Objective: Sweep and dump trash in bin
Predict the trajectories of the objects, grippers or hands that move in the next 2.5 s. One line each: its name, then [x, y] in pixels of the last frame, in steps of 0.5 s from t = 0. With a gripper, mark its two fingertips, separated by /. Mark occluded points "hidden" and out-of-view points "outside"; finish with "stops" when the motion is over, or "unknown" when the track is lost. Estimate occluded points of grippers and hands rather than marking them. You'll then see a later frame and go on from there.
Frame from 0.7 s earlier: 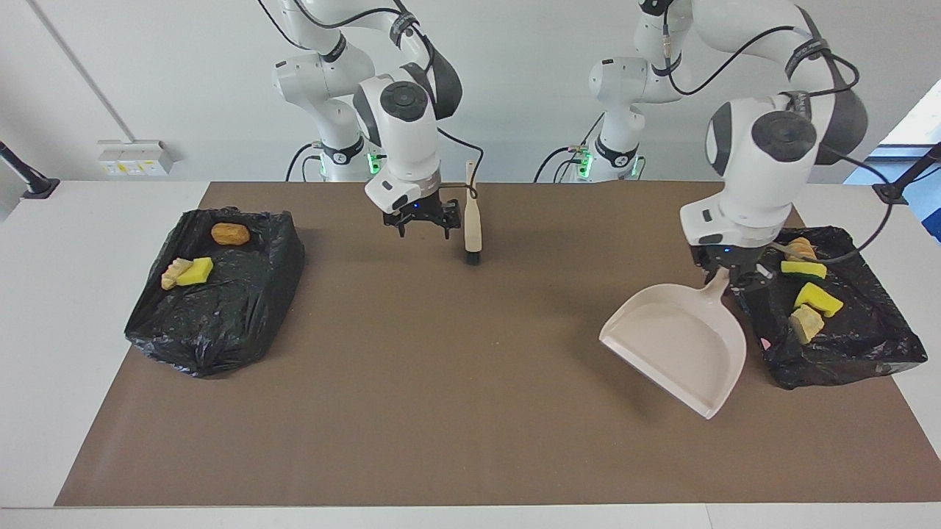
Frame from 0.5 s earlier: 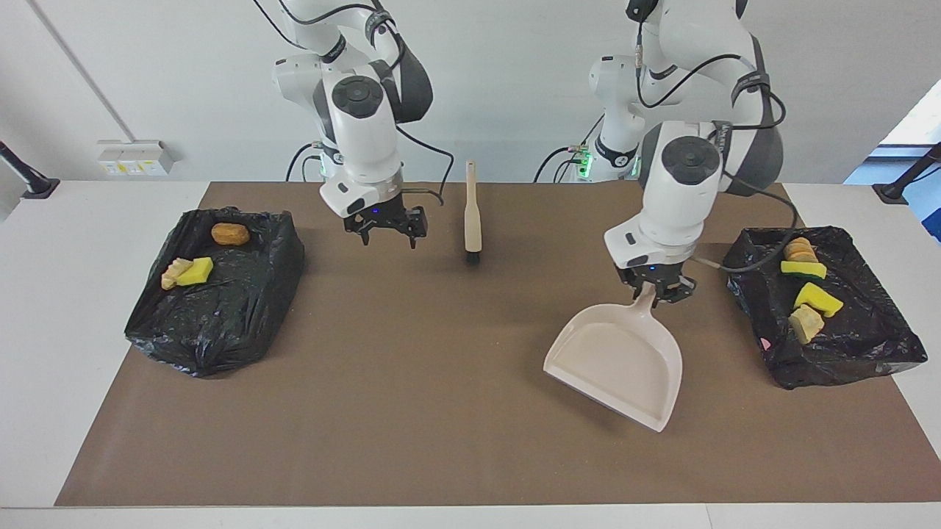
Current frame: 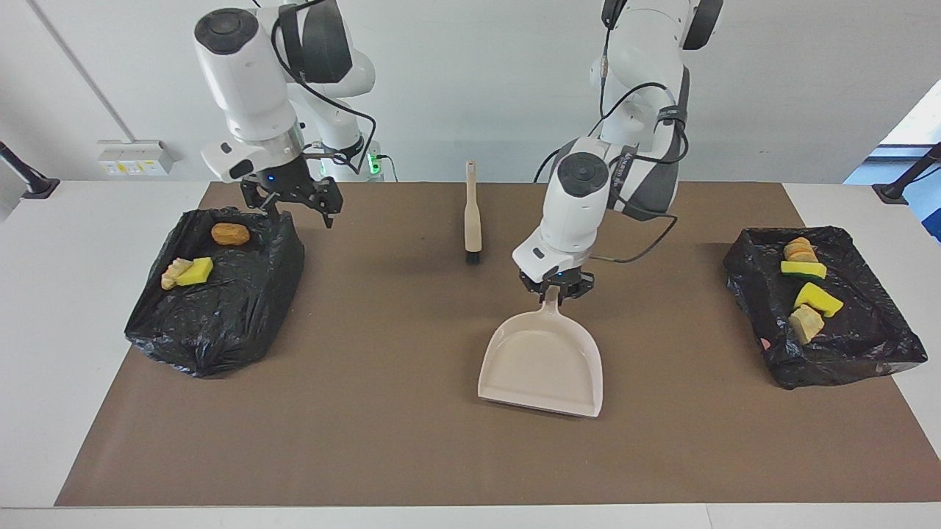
beige plastic dustpan: [543, 361] [484, 375] stops
robot's left gripper: [542, 301]/[558, 303] [474, 320]/[489, 320] [464, 317]/[482, 317] [468, 300]/[511, 299] [583, 233]/[631, 232] [684, 170]/[737, 173]
robot's right gripper: [281, 222]/[329, 225] [208, 157]/[261, 162] [194, 138]/[248, 141] [191, 141]/[244, 143] stops

